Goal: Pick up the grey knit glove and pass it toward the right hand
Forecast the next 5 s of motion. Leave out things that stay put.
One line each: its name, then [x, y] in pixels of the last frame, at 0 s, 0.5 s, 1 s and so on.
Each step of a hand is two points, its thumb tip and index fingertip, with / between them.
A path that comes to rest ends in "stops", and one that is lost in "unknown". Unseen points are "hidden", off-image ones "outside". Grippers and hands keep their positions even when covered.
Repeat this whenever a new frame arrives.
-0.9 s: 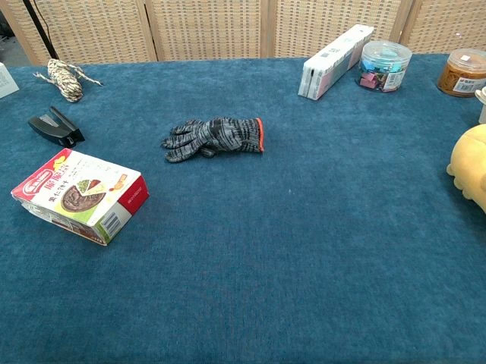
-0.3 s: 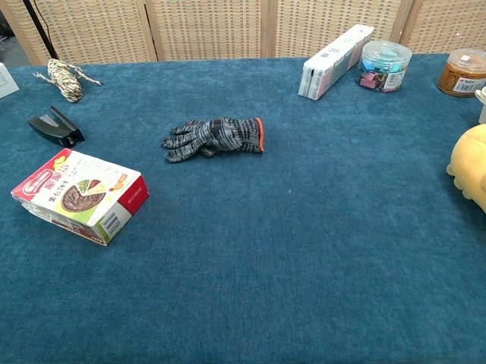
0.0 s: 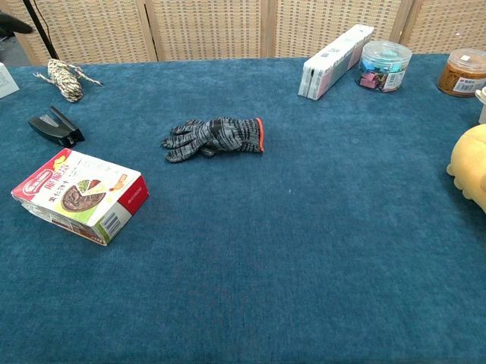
grey knit glove: [215, 138] [215, 138] [215, 138] [215, 138] [215, 138] [213, 121] [234, 95] [256, 81] [269, 77] [283, 88] [283, 89]
left robot hand: [0, 99]/[32, 30] [142, 138]/[179, 70] [212, 155]/[238, 97] [216, 152]/[246, 103] [216, 148]/[238, 120] [215, 127]/[236, 101] [235, 100]/[260, 70] [257, 86]/[286, 53] [269, 82]/[298, 49] [283, 93]/[309, 58] [285, 94]/[308, 61]
right robot hand: outside outside outside outside outside outside outside [471, 165]/[414, 65] [426, 175]/[374, 80] [399, 177]/[352, 83] [383, 180]/[342, 89]

